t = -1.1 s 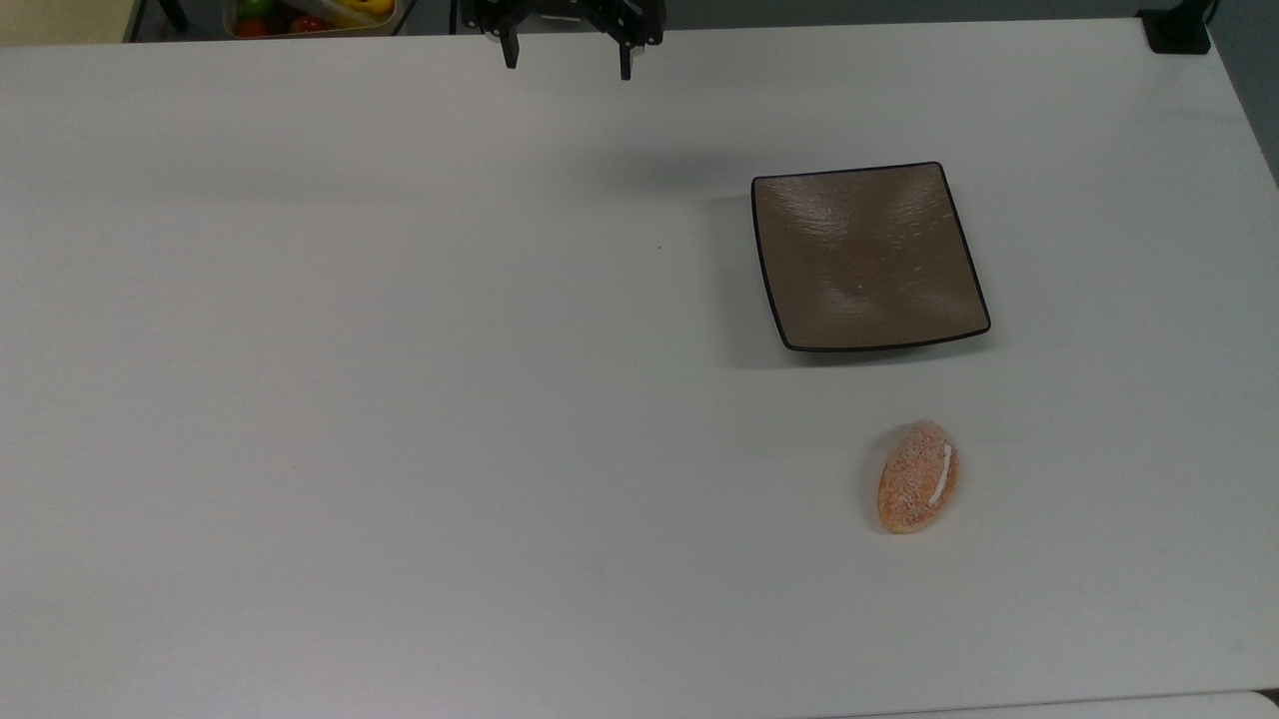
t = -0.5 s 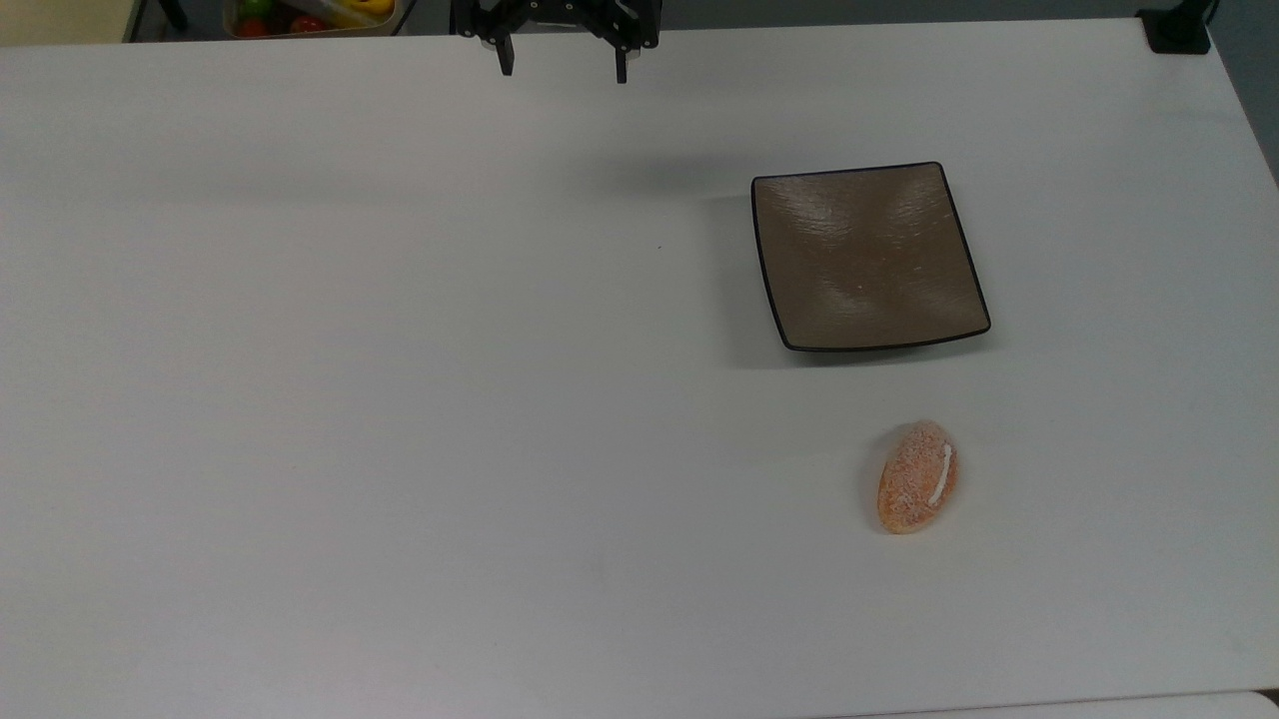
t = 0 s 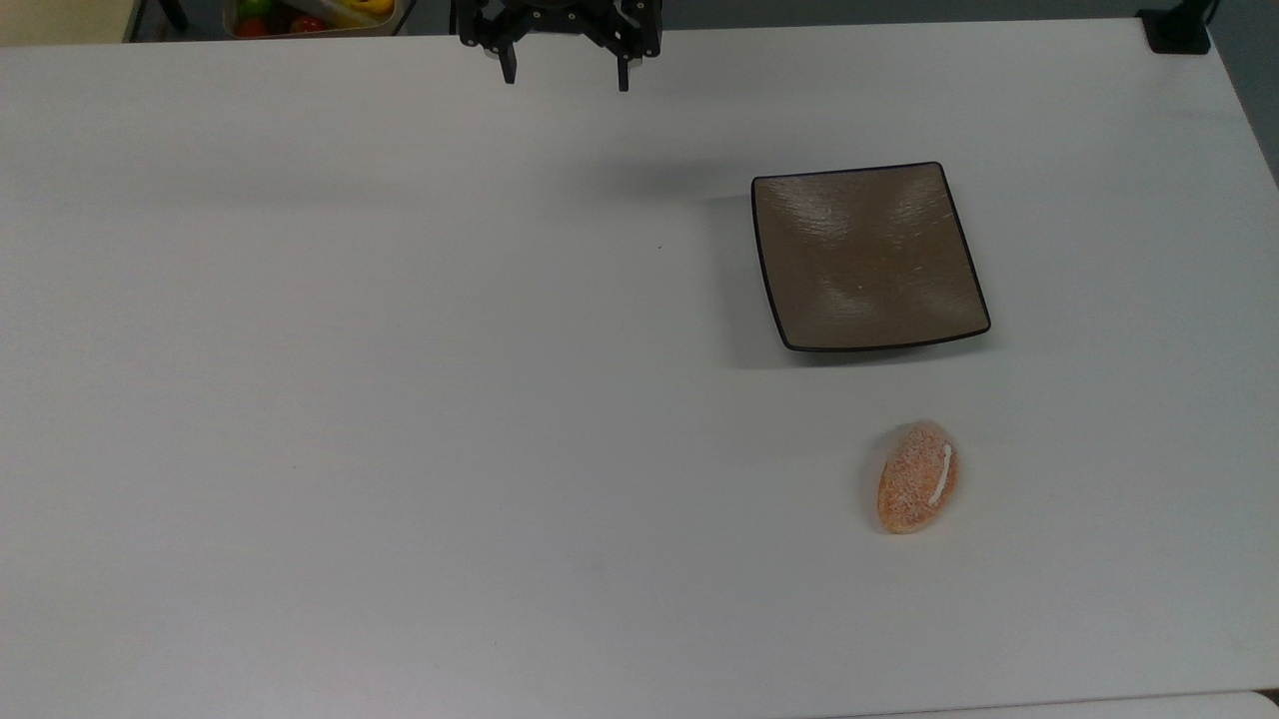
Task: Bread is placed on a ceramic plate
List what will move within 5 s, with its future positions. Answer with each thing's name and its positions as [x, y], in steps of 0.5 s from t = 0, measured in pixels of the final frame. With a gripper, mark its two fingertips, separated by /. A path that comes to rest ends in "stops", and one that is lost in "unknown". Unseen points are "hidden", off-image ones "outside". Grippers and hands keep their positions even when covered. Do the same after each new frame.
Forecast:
gripper: [515, 73]/[619, 81] [528, 94]/[630, 100] [579, 158]/[679, 170] [647, 254]/[749, 272] [765, 341]/[862, 369] [825, 385]/[924, 414] [857, 420]/[956, 446] [875, 442]/[974, 462] [875, 453]/[971, 470] [901, 468]/[948, 476] [910, 476]/[929, 479]

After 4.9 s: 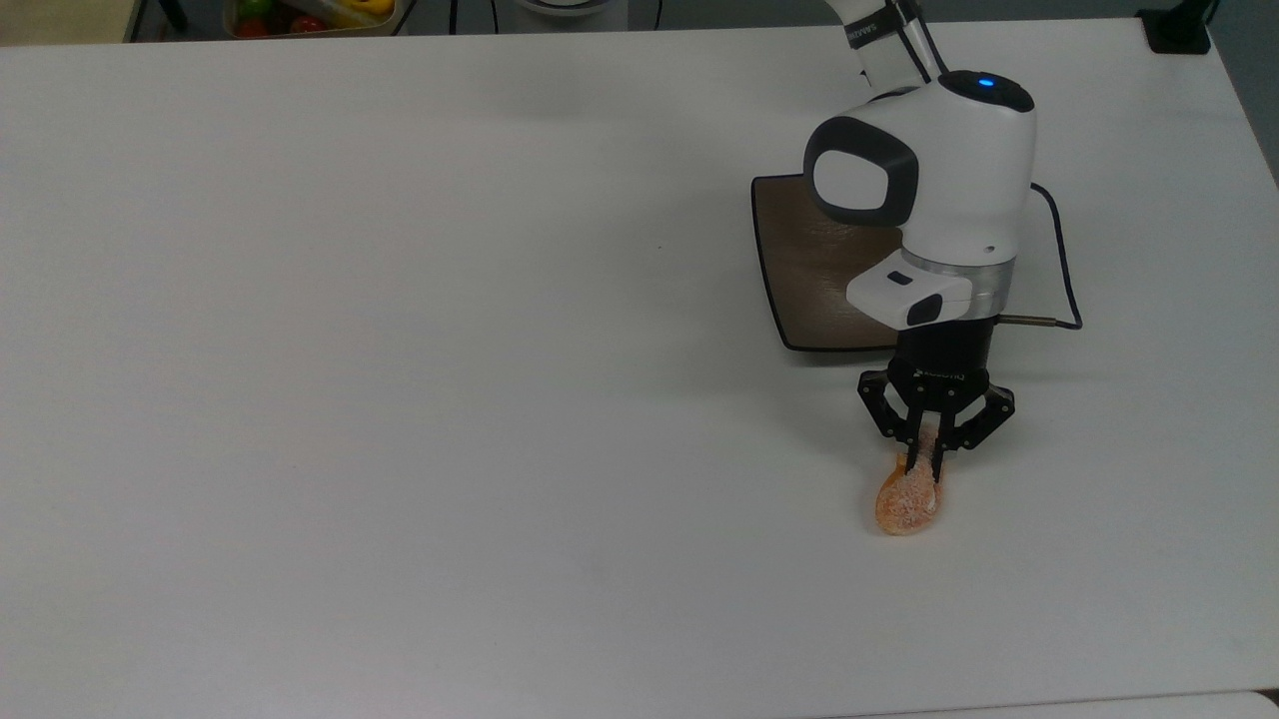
bread roll: [913, 481] [914, 469] [921, 377] [904, 297] [876, 266] [869, 265] stops
gripper: [912, 474]/[931, 477] [916, 463]/[934, 466] [922, 372]/[941, 373] [901, 285]/[919, 287] [875, 258]/[895, 260] [844, 244]/[925, 252] [807, 240]/[894, 254] [715, 145]/[803, 151] [598, 79]/[695, 84] [517, 74]/[620, 83] [500, 80]/[603, 84]

